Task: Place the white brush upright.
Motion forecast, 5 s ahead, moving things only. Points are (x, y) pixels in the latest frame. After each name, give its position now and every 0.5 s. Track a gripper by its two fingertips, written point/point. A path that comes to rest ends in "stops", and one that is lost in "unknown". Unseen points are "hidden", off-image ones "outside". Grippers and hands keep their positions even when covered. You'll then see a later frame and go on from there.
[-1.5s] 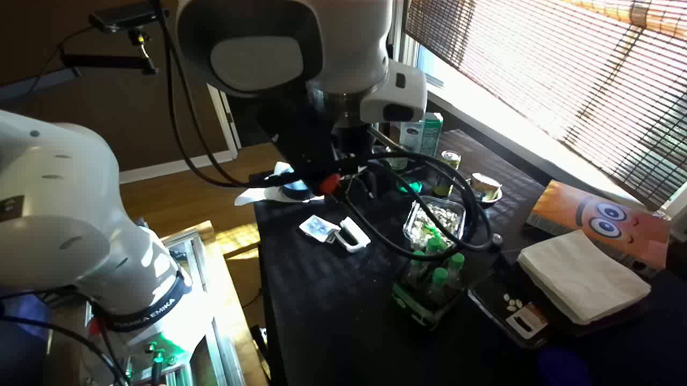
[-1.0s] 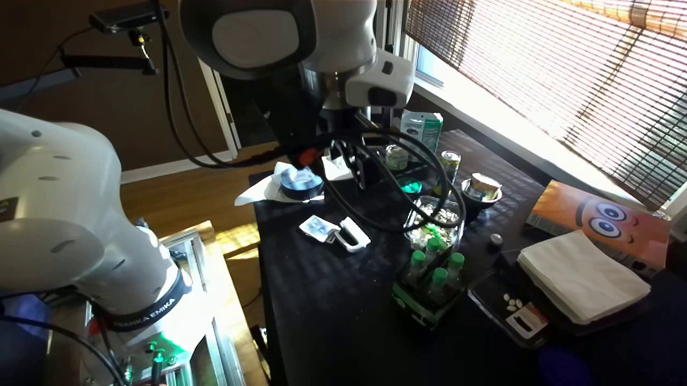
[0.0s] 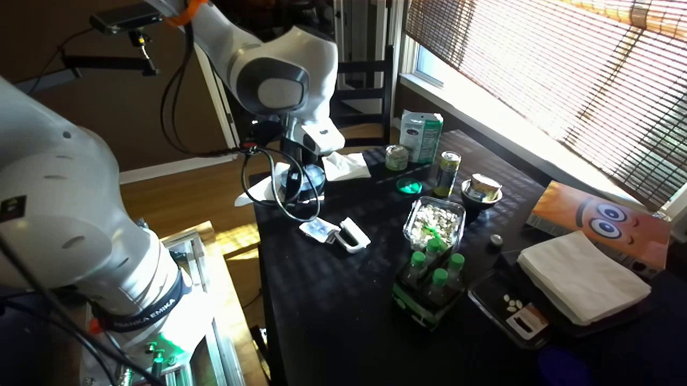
gripper: (292, 209)/(297, 187) (288, 216)/(300, 195) (288, 214)/(310, 197) (302, 227)/(330, 215) (307, 234)/(335, 223) (318, 236)/(344, 221) (318, 247)/(342, 233) (328, 245)/(344, 236) (334, 244)/(348, 236) (339, 244)/(346, 240) (342, 249)/(347, 246)

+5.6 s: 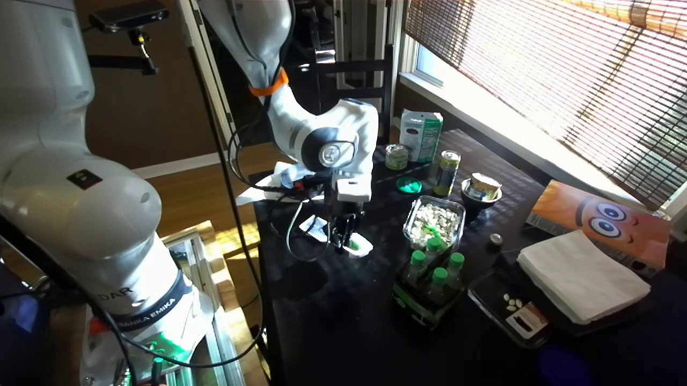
white scrub brush: (353, 242) (338, 224) (341, 217) (344, 212) (349, 217) (354, 228) (354, 232) (352, 233) (353, 234) (355, 234) (357, 228)
gripper: (340, 252)/(345, 249) (329, 228)/(333, 227) (337, 222)/(339, 221) (343, 216)/(344, 215) (358, 215)/(357, 216) (361, 227)/(360, 230) (354, 227)/(354, 229) (351, 230)/(351, 232) (356, 230)/(356, 232) (357, 232)/(358, 235) (360, 225)/(360, 233)

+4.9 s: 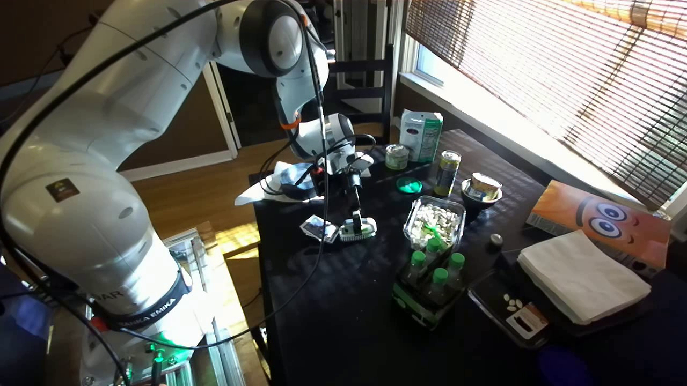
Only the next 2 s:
gripper: (359, 226)/(360, 234) (358, 219)/(360, 229) (356, 216)/(357, 227) (357, 206)/(359, 216) (357, 208)/(360, 209)

